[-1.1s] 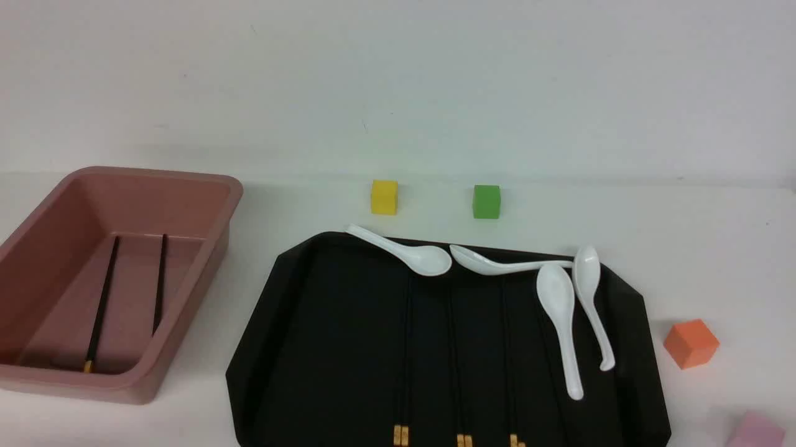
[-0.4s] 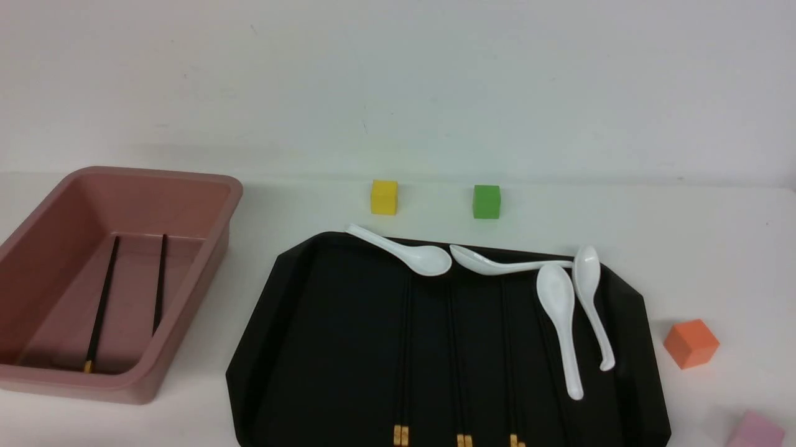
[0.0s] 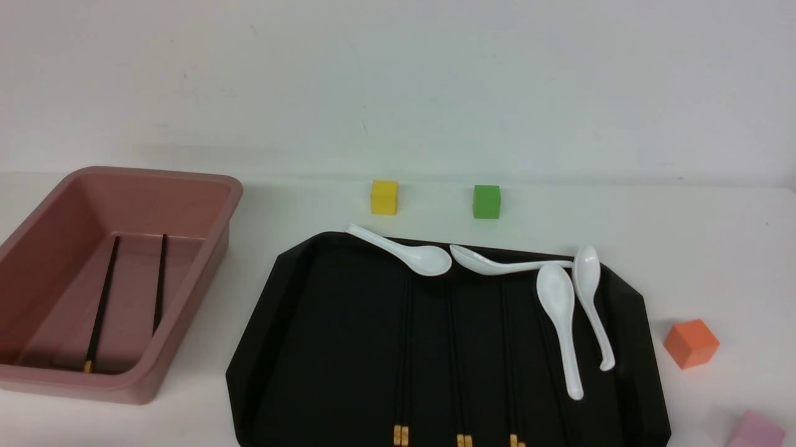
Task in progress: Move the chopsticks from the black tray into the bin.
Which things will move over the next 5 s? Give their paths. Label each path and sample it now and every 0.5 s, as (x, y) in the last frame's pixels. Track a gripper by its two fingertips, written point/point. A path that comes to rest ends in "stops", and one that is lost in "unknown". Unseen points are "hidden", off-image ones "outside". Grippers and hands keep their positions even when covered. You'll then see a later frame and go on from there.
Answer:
pair of black gold-banded chopsticks: (405, 363) (405, 363) (405, 363) (405, 363) (405, 363) (405, 363) (403, 355) (395, 333) (386, 311) (177, 237) (120, 259)
robot's left gripper: outside outside outside outside outside (366, 420)/(371, 420) (382, 380)/(421, 382) (389, 401)/(423, 403) (398, 374)/(412, 374) (130, 243)/(146, 240) (117, 279)/(134, 276)

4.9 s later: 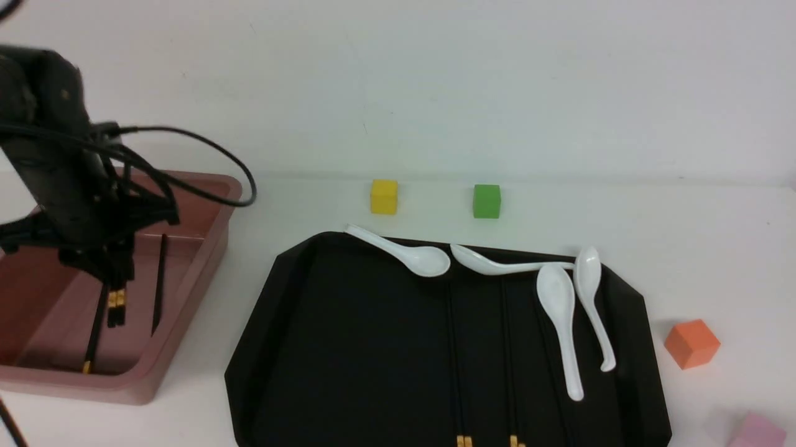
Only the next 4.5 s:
pair of black gold-banded chopsticks: (122, 251) (106, 309) stops
robot's left gripper: (114, 275)/(129, 272) (78, 241)/(99, 237) (37, 327)/(37, 327) (67, 413)/(67, 413) (52, 404)/(52, 404) outside outside stops

